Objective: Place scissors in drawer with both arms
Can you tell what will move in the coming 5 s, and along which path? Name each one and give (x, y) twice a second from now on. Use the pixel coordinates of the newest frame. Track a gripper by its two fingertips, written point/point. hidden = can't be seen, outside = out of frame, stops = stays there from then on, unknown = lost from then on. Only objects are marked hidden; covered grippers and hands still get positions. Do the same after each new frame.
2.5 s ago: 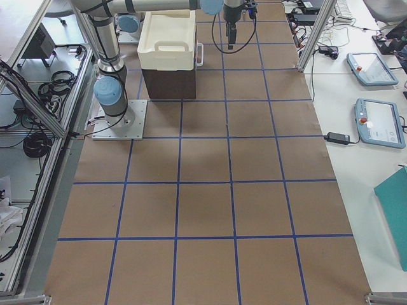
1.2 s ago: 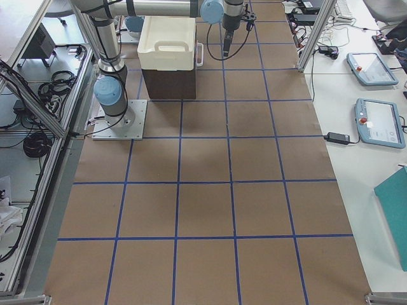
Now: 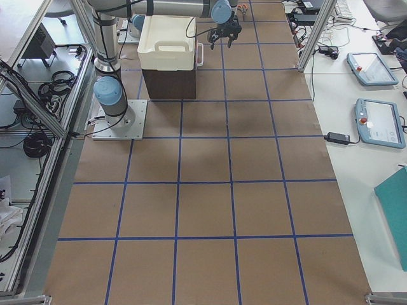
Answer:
orange-handled scissors: (243, 11) (243, 10) (244, 9) (246, 6) (248, 3) hidden hidden hidden hidden hidden hidden
robot's left gripper: (249, 1)/(237, 1) (249, 8)/(237, 8) (248, 7)/(237, 7) (251, 9)/(240, 10) (251, 11)/(240, 11) (250, 11)/(239, 11) (249, 11)/(239, 12) (247, 12)/(239, 12) (245, 13)/(240, 13) (245, 12)/(241, 12) (247, 8)/(243, 8)
robot's right gripper: (228, 48)/(212, 49) (223, 52)/(208, 50) (220, 55)/(206, 51) (217, 56)/(202, 52) (215, 59)/(201, 54) (215, 60)/(201, 55) (214, 62)/(200, 57) (214, 62)/(200, 57) (213, 63)/(200, 58) (216, 63)/(202, 59) (220, 62)/(206, 59)

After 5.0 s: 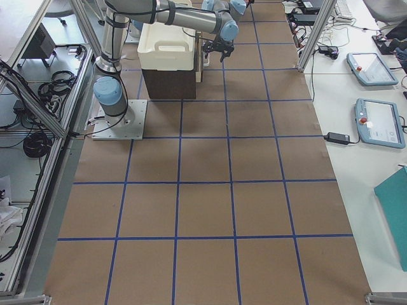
wooden drawer with white handle: (186, 57) (189, 57) (192, 57) (195, 57) (199, 58) (202, 58) (204, 58) (206, 58) (208, 58) stops
robot's left gripper: (247, 9)/(242, 9) (247, 7)/(243, 7) (247, 6)/(242, 6) (245, 5)/(240, 5) (242, 5)/(236, 5) (241, 4)/(235, 5) (241, 4)/(235, 4) (239, 6)/(234, 6) (235, 8)/(230, 8) (233, 11)/(227, 11) (232, 12)/(226, 12)
robot's right gripper: (220, 62)/(206, 59) (223, 60)/(209, 58) (226, 59)/(212, 58) (230, 59)/(216, 58) (233, 60)/(219, 59) (236, 61)/(222, 60) (239, 61)/(225, 60) (240, 61)/(227, 61) (242, 62)/(228, 62) (245, 61)/(231, 61) (245, 61)/(231, 62)

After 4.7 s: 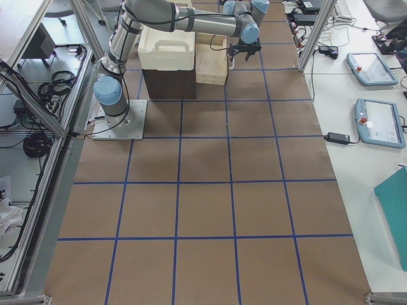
orange-handled scissors: hidden hidden hidden hidden hidden (212, 29) (212, 35) (212, 42) (212, 47) (212, 49) (211, 51)
robot's left gripper: (232, 12)/(227, 12) (232, 12)/(226, 12) (231, 13)/(225, 13) (230, 12)/(225, 12) (225, 18)/(219, 18) (216, 30)/(210, 30) (215, 38)/(209, 38) (216, 45)/(209, 46) (216, 48)/(209, 48) (216, 50)/(210, 50) (215, 52)/(209, 52)
robot's right gripper: (245, 61)/(231, 61) (245, 61)/(232, 62) (245, 55)/(231, 56) (246, 44)/(232, 49) (248, 44)/(239, 52) (246, 46)/(244, 58) (245, 44)/(247, 57) (242, 36)/(243, 50) (235, 37)/(236, 51) (231, 39)/(232, 52) (224, 40)/(225, 53)

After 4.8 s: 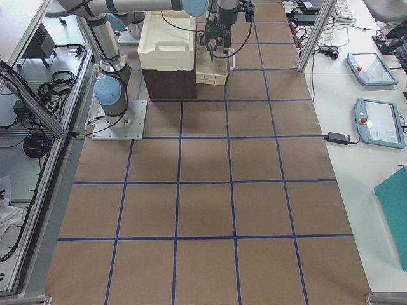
robot's left gripper: (215, 51)/(209, 51) (215, 53)/(208, 53) (213, 54)/(207, 54) (213, 54)/(206, 54) (213, 54)/(206, 54) (213, 54)/(207, 54) (213, 55)/(206, 55) (213, 54)/(206, 54) (216, 49)/(208, 50) (223, 34)/(213, 35) (231, 5)/(220, 9)
robot's right gripper: (226, 40)/(226, 53) (223, 39)/(224, 53) (222, 40)/(223, 53) (220, 40)/(220, 53) stops

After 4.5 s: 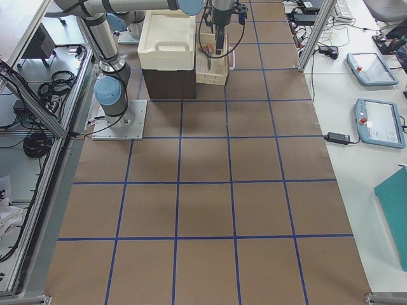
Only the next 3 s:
robot's left gripper: (224, 31)/(213, 33) (231, 2)/(221, 7) outside outside stops

